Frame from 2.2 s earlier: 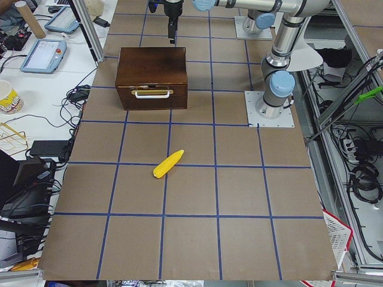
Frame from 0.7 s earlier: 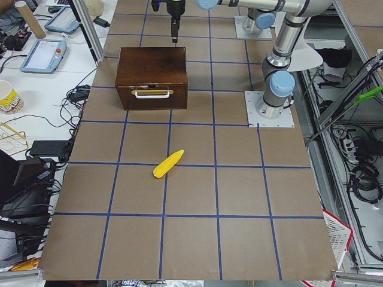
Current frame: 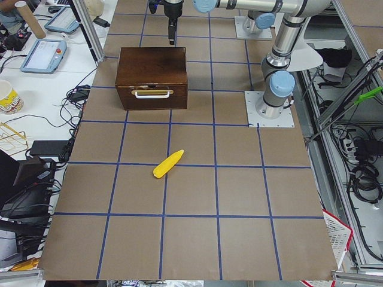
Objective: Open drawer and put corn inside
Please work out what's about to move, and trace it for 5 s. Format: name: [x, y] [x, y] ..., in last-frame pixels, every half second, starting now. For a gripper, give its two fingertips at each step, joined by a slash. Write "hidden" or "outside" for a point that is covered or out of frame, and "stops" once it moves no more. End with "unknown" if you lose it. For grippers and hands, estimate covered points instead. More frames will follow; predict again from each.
robot's left gripper: [172, 45]/[174, 33] [171, 52]/[172, 39] [167, 65]/[169, 51] [163, 87]/[166, 71] [159, 99]/[161, 83] [154, 106]/[156, 89] [153, 110]/[154, 94] [153, 110]/[153, 94] [154, 112]/[153, 95] stops

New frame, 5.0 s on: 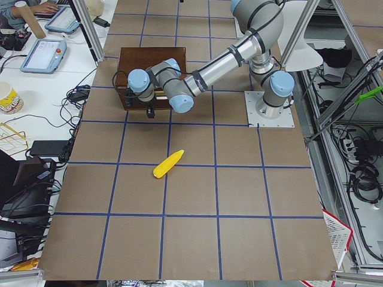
wooden drawer with white handle: [152, 85] [152, 87] [152, 89] [152, 92] [151, 95] [152, 97] [152, 99] [153, 101] stops
robot's left gripper: [153, 115]/[153, 98] [152, 115]/[152, 99] [152, 117]/[152, 100] [152, 122]/[152, 105] [152, 125]/[152, 109] [153, 130]/[153, 113] [154, 132]/[154, 115] [155, 133]/[154, 116] [155, 135]/[155, 118] [155, 134]/[155, 117] [152, 132]/[153, 115]

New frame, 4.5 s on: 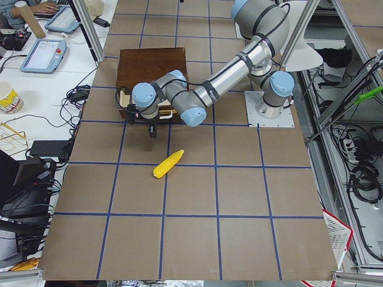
robot's left gripper: [155, 134]/[155, 117] [152, 132]/[153, 115] [154, 128]/[155, 111] [157, 128]/[158, 111] [157, 132]/[159, 115] [160, 142]/[161, 125] [159, 159]/[161, 142] [162, 167]/[163, 150] [167, 167]/[163, 151] [173, 165]/[165, 152] [174, 171]/[165, 158]

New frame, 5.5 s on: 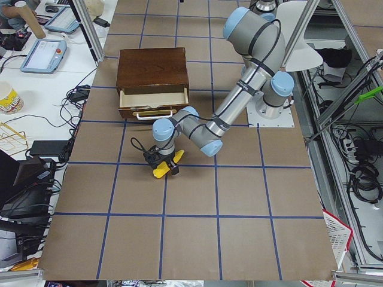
yellow corn cob: [168, 164] [168, 164] [167, 164] [166, 162] [164, 150] [163, 135] [161, 112] [160, 102] [159, 98] [157, 94] [156, 94]
robot's left gripper: [173, 173]/[164, 160] [172, 173]/[163, 160] [167, 168]/[164, 163] [166, 166]/[163, 162] [165, 161]/[163, 157] [163, 144]/[161, 140] [159, 116]/[159, 112] [159, 99]/[159, 95] [157, 98]/[158, 94] stops

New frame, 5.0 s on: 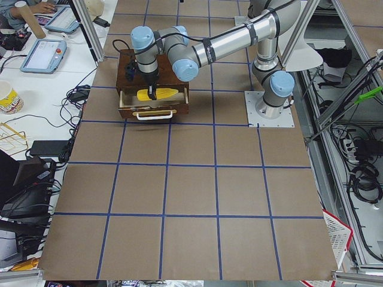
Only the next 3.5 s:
yellow corn cob: [156, 94] [158, 102] stops
robot's left gripper: [155, 100]/[155, 93] [153, 101]/[155, 86] [157, 89]/[159, 75] [165, 62]/[167, 50] [179, 54]/[180, 42] [181, 50]/[182, 38] [178, 45]/[179, 33] [178, 46]/[178, 34]

